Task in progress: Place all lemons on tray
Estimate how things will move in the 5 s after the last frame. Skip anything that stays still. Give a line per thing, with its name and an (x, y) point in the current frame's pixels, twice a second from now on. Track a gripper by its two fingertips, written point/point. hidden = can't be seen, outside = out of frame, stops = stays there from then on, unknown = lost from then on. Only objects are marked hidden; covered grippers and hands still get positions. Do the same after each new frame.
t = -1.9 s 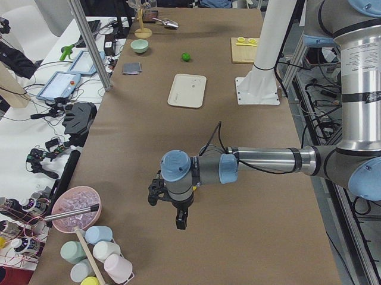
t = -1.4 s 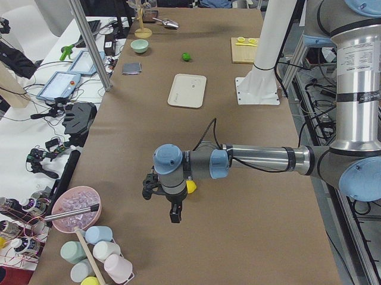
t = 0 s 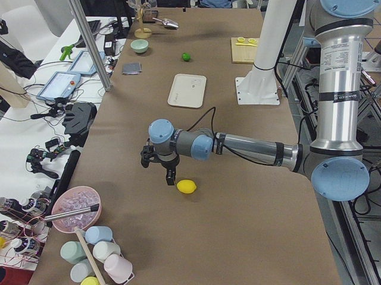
yellow lemon: (186, 186) (187, 186) (187, 186) (187, 185) (186, 184) (181, 167) (169, 145) (162, 126) (158, 112) (160, 109) (164, 110)
robot's left gripper: (174, 183)/(175, 165) (178, 186)/(180, 169) (180, 189)/(182, 173) (181, 193)/(183, 179) (181, 189)/(182, 179) (176, 172)/(177, 163) (164, 149)/(165, 141) (156, 130)/(157, 122) (153, 115)/(153, 107) (152, 109)/(153, 102) (159, 113)/(160, 105)
robot's right gripper: (184, 12)/(186, 8) (183, 24)/(186, 19) (184, 36)/(186, 31) (185, 47)/(186, 42) (184, 53)/(186, 47) (184, 57)/(185, 50) (184, 60)/(185, 54) (185, 61)/(186, 56) (187, 59)/(188, 55) (187, 56)/(188, 52) (185, 58)/(185, 55)

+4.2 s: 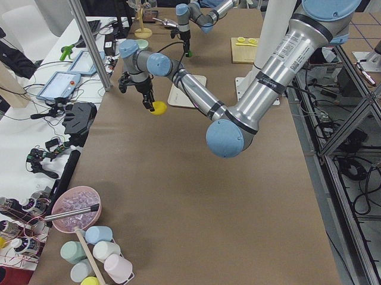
yellow lemon: (158, 108) (162, 109) (166, 110) (167, 111) (169, 104) (170, 98) (172, 92) (176, 90) (179, 90) (181, 93) (180, 96)
green lime: (188, 53) (187, 55) (186, 56) hidden hidden hidden (181, 84) stops
robot's left gripper: (153, 111)/(153, 104) (154, 111)/(155, 103) (161, 114)/(162, 106) (162, 115)/(162, 107) (162, 113)/(162, 105) (165, 105)/(164, 97) (169, 96)/(168, 90) (175, 93)/(174, 86) (177, 93)/(176, 88) (179, 96)/(177, 90) (177, 94)/(175, 84)
robot's right gripper: (188, 57)/(189, 54) (186, 55)/(186, 52) (186, 62)/(185, 59) (188, 69)/(187, 66) (189, 72)/(187, 67) (187, 69)/(185, 65) (184, 63)/(183, 58) (187, 55)/(185, 50) (195, 45)/(192, 41) (196, 35)/(194, 30) (194, 27)/(195, 22)

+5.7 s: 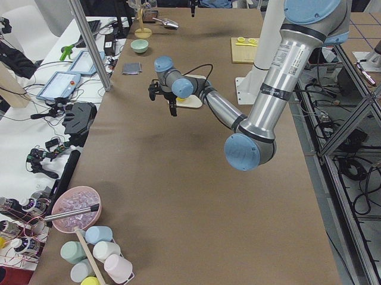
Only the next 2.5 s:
robot's left gripper: (175, 116)/(175, 103) (178, 151)/(179, 137) (192, 189)/(192, 170) (210, 210)/(208, 188) (210, 216)/(210, 194) (212, 220)/(211, 198)
robot's right gripper: (193, 17)/(193, 11) (194, 10)/(194, 4) stops

